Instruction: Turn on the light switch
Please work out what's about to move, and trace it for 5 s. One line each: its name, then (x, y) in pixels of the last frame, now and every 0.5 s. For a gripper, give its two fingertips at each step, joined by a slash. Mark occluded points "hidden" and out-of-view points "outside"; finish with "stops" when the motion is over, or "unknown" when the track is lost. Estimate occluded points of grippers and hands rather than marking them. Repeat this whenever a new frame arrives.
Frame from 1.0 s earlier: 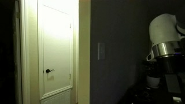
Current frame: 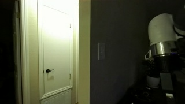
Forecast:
robot gripper: outside (148, 88)/(155, 87) (136, 77)/(143, 76) (134, 75)/(140, 74) (126, 70)/(132, 69) (117, 62)/(121, 62) (110, 54)/(112, 55) (108, 51)/(110, 52) (107, 51)/(109, 51) (105, 50)/(107, 51) (104, 50)/(105, 51)

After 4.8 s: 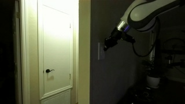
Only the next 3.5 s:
robot gripper: (104, 50)/(105, 51) (104, 50)/(105, 51) (104, 50)/(105, 51) (104, 50)/(105, 51) (105, 51)/(106, 51) (109, 54)/(112, 54) (120, 61)/(125, 61) (131, 70)/(137, 68)

